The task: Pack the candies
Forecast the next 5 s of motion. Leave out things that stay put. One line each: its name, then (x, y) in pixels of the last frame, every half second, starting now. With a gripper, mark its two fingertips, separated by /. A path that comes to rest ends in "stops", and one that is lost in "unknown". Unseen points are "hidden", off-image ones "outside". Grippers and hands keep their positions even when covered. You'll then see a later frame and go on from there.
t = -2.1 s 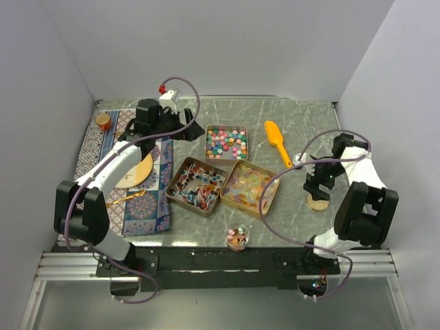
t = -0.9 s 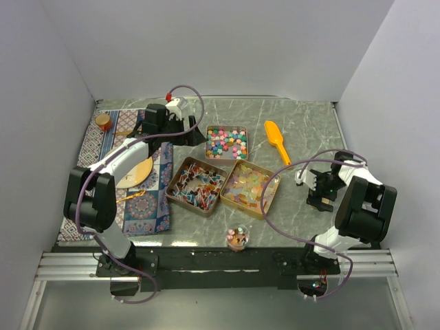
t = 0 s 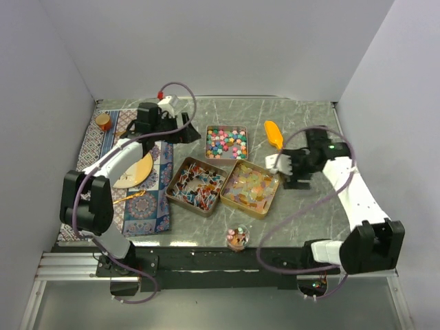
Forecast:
glass jar of candies: (237, 238) (237, 238) (237, 238) (237, 238) hidden hidden hidden hidden (241, 219) stops
robot's left gripper: (184, 136)/(200, 136) (163, 136)/(180, 133) (156, 136)/(173, 134) (157, 137)/(174, 134) (159, 136)/(175, 133) (159, 135)/(175, 132) (160, 136)/(175, 132) (162, 141)/(176, 139) (172, 164)/(185, 178) (199, 204)/(206, 228) (215, 220)/(224, 242)
robot's right gripper: (292, 186)/(289, 165) (256, 229)/(241, 211) (245, 240)/(228, 224) (248, 240)/(231, 224) (249, 240)/(232, 225) (253, 242)/(237, 226) (251, 243)/(237, 224) (249, 229)/(242, 209) (253, 229)/(247, 206) (258, 226)/(254, 204) (272, 215)/(275, 191)

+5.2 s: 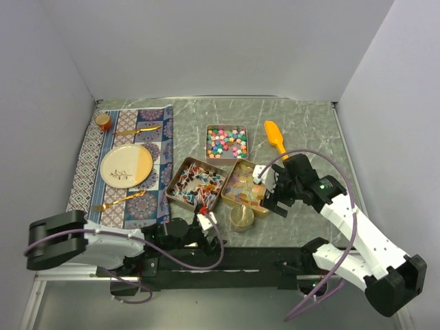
gold jar lid: (241, 217) (244, 217) (247, 218) (249, 219) (250, 221) (253, 221) (260, 223) (269, 227) stops
robot's left gripper: (217, 218)/(227, 240) (233, 217)/(243, 238) (244, 214)/(255, 233) stops
robot's right gripper: (271, 208)/(278, 184) (271, 205)/(280, 183) (276, 218)/(276, 194) (262, 229)/(250, 208) (255, 230)/(242, 209) (268, 234)/(257, 212) (275, 233)/(269, 210) (270, 209)/(271, 186) (278, 213)/(276, 195) (284, 242)/(275, 228) (281, 243)/(276, 237)

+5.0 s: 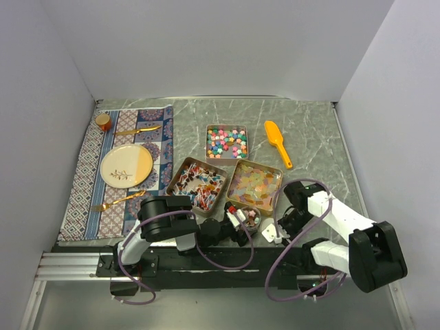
gold jar lid: (272, 229) (268, 227) (265, 226) (269, 222) (265, 192) (257, 151) (251, 133) (241, 128) (232, 124) (226, 125) (225, 128)
robot's left gripper: (246, 212)/(257, 230) (245, 212)/(257, 231) (240, 215)/(251, 235) (233, 216)/(243, 237) (227, 195)/(240, 216) (213, 133)/(226, 128) (227, 142)/(231, 122) (226, 145)/(230, 119) (228, 140)/(230, 114) (223, 136)/(223, 110) (228, 142)/(230, 115)
robot's right gripper: (282, 243)/(276, 238) (274, 241)/(272, 239) (273, 236)/(273, 236) (276, 232)/(276, 232) (273, 201)/(273, 201) (257, 157)/(257, 157) (252, 142)/(252, 142) (240, 127)/(240, 127) (228, 122)/(228, 122) (225, 124)/(225, 124) (223, 127)/(223, 127)

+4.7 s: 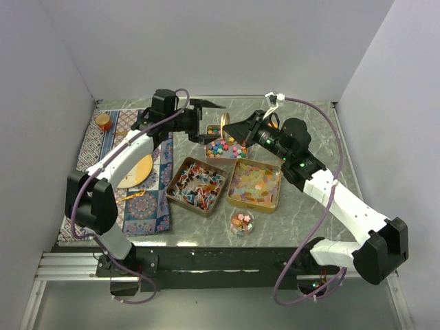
gold jar lid: (225, 126) (225, 129) (221, 129) (216, 141) (223, 181) (234, 214) (242, 220) (242, 221) (243, 220) (248, 219) hidden
robot's left gripper: (225, 135)/(225, 109) (229, 141)/(230, 115) (229, 142)/(230, 118) (211, 140)/(214, 119) (219, 171)/(235, 171) (230, 206)/(244, 221) (245, 204)/(259, 220) (241, 207)/(255, 223) (242, 209)/(255, 225) (246, 208)/(260, 225) (246, 213)/(261, 231)
robot's right gripper: (224, 126)/(224, 126) (223, 128)/(223, 128) (226, 130)/(226, 130) (227, 157)/(243, 147) (265, 153)/(287, 148) (293, 149)/(319, 151) (295, 157)/(319, 159) (295, 157)/(320, 159) (294, 159)/(318, 161) (296, 163)/(322, 157) (297, 164)/(324, 151)

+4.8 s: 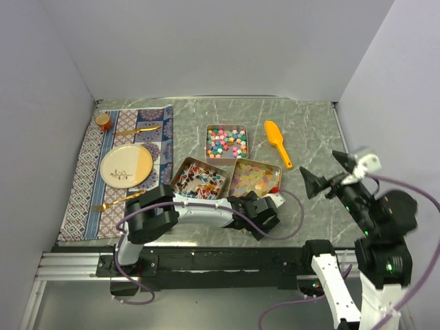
robot's left gripper: (246, 213)/(261, 231) (246, 211)/(261, 229) (245, 209)/(261, 228) (256, 205)/(272, 224) (231, 173)/(251, 184) (212, 212)/(227, 230) (229, 221)/(241, 241) (243, 218)/(257, 237) stops
robot's right gripper: (301, 164)/(331, 149) (295, 167)/(322, 155) (289, 169)/(313, 160) (287, 168)/(311, 159) (308, 144)/(339, 135) (291, 133)/(317, 125) (284, 145)/(306, 133) (280, 157)/(297, 142) (265, 198)/(265, 198) (256, 224)/(256, 224) (252, 226)/(252, 226)

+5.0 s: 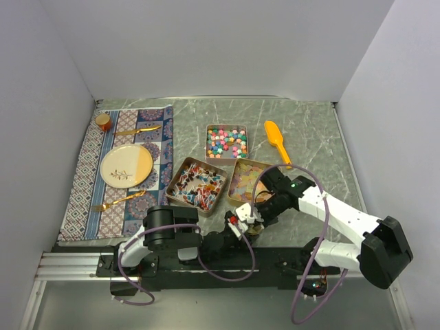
robot's right gripper: (252, 227)/(252, 227) (254, 210)/(254, 210) (264, 213)/(262, 204) (274, 220)/(260, 199) (264, 226)/(246, 209) (267, 225)/(248, 209) (282, 237)/(265, 217) (269, 217)/(255, 196) (262, 227)/(244, 210) (264, 229)/(247, 212) (270, 231)/(255, 211)

